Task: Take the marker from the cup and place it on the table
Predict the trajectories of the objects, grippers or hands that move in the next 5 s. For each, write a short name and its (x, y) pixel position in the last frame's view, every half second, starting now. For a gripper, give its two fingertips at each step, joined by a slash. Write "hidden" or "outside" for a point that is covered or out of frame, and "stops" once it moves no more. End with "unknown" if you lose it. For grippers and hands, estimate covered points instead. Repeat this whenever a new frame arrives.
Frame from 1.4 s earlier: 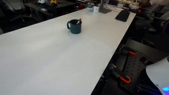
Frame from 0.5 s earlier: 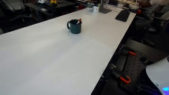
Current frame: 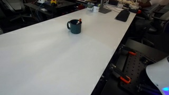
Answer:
gripper: outside outside outside outside/(89, 3) (88, 4)/(85, 8) (87, 8)/(85, 12) (85, 12)/(84, 16) (80, 11)/(80, 15) (81, 15)/(80, 19) (82, 18)/(82, 22) (81, 18)/(81, 22)

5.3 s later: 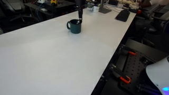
gripper: (81, 19)/(81, 22) (81, 20)/(81, 20) (81, 19)/(81, 20) (79, 17)/(79, 20) (77, 16)/(77, 20) (77, 17)/(76, 21) (77, 18)/(77, 21) (77, 18)/(77, 21) (78, 19)/(78, 22) (79, 19)/(78, 22) (79, 20)/(79, 22)

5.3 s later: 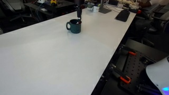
white marker with orange-brown cap: (76, 25) (76, 25) (75, 22) (72, 16) (69, 10) (69, 13) (71, 20) (74, 26) (77, 28) (80, 29) (82, 28)
dark green mug: (75, 26) (75, 26) (74, 26) (71, 26) stops
gripper: (80, 19)/(80, 22) (81, 21)/(81, 21) (81, 21)/(80, 21) (77, 13)/(77, 14) (74, 6)/(74, 6) (74, 10)/(74, 10) (76, 16)/(76, 16) (81, 22)/(81, 23) (83, 24)/(83, 24) (86, 27)/(85, 27) (87, 26)/(86, 28)

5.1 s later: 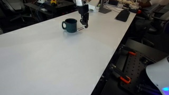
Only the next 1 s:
white marker with orange-brown cap: (82, 28) (82, 28) (84, 31)

